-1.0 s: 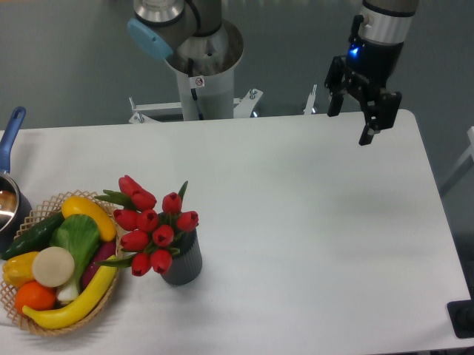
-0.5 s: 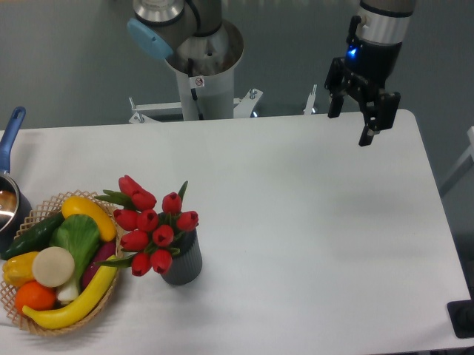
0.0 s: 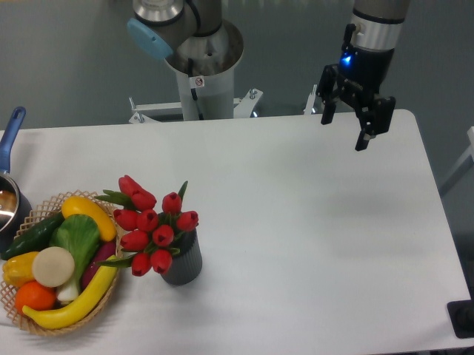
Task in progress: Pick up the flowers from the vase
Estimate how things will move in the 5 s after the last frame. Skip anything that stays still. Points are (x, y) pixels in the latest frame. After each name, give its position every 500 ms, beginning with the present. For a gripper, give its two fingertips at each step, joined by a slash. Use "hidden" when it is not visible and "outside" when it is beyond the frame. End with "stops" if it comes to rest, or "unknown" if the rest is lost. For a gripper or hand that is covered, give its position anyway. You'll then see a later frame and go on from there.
red tulip bouquet: (151, 228) (151, 228) (151, 228) (151, 228) (151, 228) (151, 228) (151, 228) (150, 228) (145, 228) (144, 226) (150, 217)
gripper: (359, 148)/(327, 124) (346, 153)/(310, 130) (294, 177)/(255, 151) (258, 201)/(221, 170) (220, 224)/(190, 190) (196, 238)/(169, 201) (188, 241)/(161, 204) (177, 247)/(151, 209) (164, 245)/(148, 221) (161, 241)/(149, 223) (166, 235)/(152, 216)

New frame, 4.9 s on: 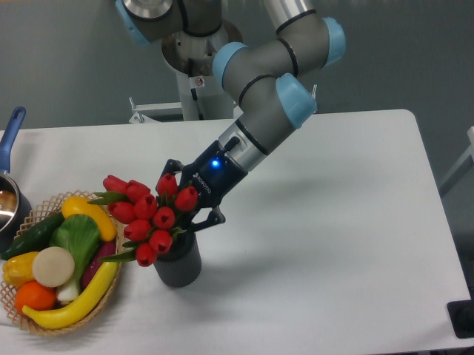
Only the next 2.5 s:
red tulip bouquet: (149, 220) (154, 209) (165, 197) (188, 182) (221, 173) (257, 172)
gripper: (166, 236)/(152, 217) (164, 227)/(148, 208) (170, 220)/(152, 200) (196, 203)/(175, 183) (225, 194)/(203, 175) (256, 192)/(231, 173)

